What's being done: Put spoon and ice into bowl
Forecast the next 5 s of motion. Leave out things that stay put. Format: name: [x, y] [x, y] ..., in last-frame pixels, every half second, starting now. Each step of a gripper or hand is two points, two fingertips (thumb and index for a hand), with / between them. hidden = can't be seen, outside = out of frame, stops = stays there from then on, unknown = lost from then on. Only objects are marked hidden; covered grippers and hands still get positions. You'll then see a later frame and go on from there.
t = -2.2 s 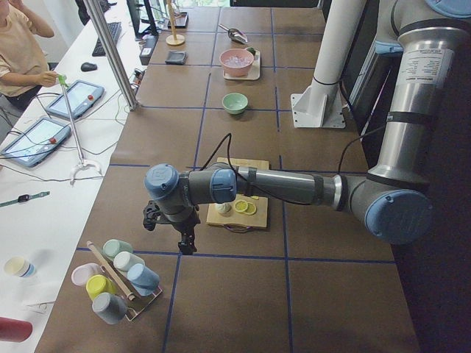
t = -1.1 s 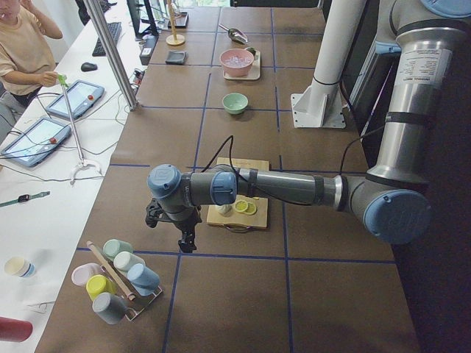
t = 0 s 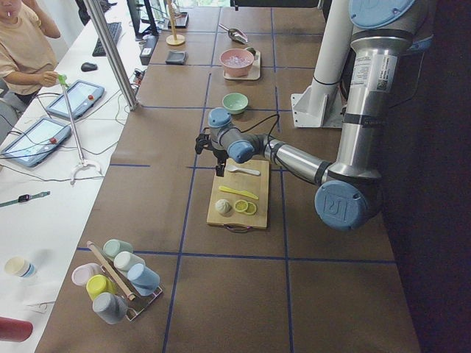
white plastic spoon: [243, 170] [243, 170] [243, 170] [243, 170] [242, 162] [243, 129] [243, 107] [243, 104] [242, 102] [242, 101] hidden
hand on the left: [57, 74]/[59, 77] [68, 70]/[71, 74] [79, 66]/[84, 70] [91, 63]/[96, 66] stops
robot's left gripper: [222, 177]/[226, 160] [235, 175]/[239, 160] [239, 175]/[243, 162] [241, 172]/[242, 168] [240, 164]/[241, 161] [237, 129]/[238, 126] [242, 102]/[243, 100] [240, 97]/[241, 95] [238, 101]/[240, 93] [230, 103]/[233, 93] [212, 121]/[214, 110]
robot's right gripper: [239, 11]/[238, 7] [240, 15]/[239, 10] [240, 17]/[239, 13] [241, 17]/[239, 13] [241, 17]/[240, 14] [240, 17]/[239, 13] [240, 17]/[239, 14] [240, 18]/[239, 14] [240, 19]/[238, 15] [235, 22]/[233, 18] [225, 38]/[228, 33]

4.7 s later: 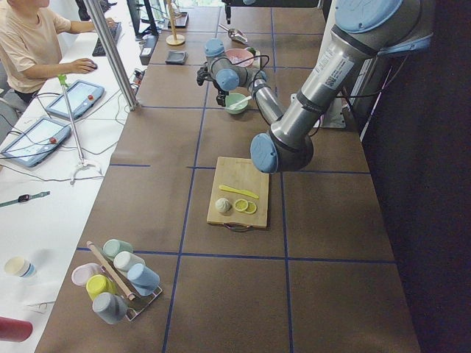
clear ice cube: [235, 62] [235, 62] [235, 62] [235, 62] [235, 62] [235, 62] [234, 62] [234, 63] [234, 75] hidden hidden
robot's left gripper: [221, 110]/[224, 99] [208, 129]/[212, 117] [207, 135]/[211, 122] stops
robot's right gripper: [229, 26]/[229, 23] [227, 47]/[230, 42] [234, 59]/[234, 51] [237, 62]/[235, 54] [238, 63]/[237, 56] [238, 64]/[237, 59] [237, 61]/[236, 59] [234, 63]/[233, 61] [233, 83]/[234, 81] [230, 98]/[231, 96] [228, 94]/[231, 89]

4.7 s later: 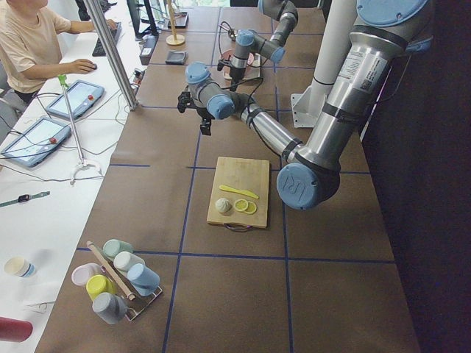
robot's left gripper: [209, 135]/[213, 120] [210, 141]/[214, 126] [202, 167]/[209, 152] [183, 208]/[194, 191] [177, 228]/[188, 208] [185, 228]/[193, 206] [194, 224]/[202, 200] [209, 234]/[216, 210] [212, 238]/[219, 214] [214, 240]/[221, 215] [217, 240]/[223, 216]
robot's right gripper: [229, 100]/[231, 96] [227, 80]/[230, 75] [228, 37]/[230, 33] [236, 15]/[235, 10] [242, 8]/[240, 3] stops

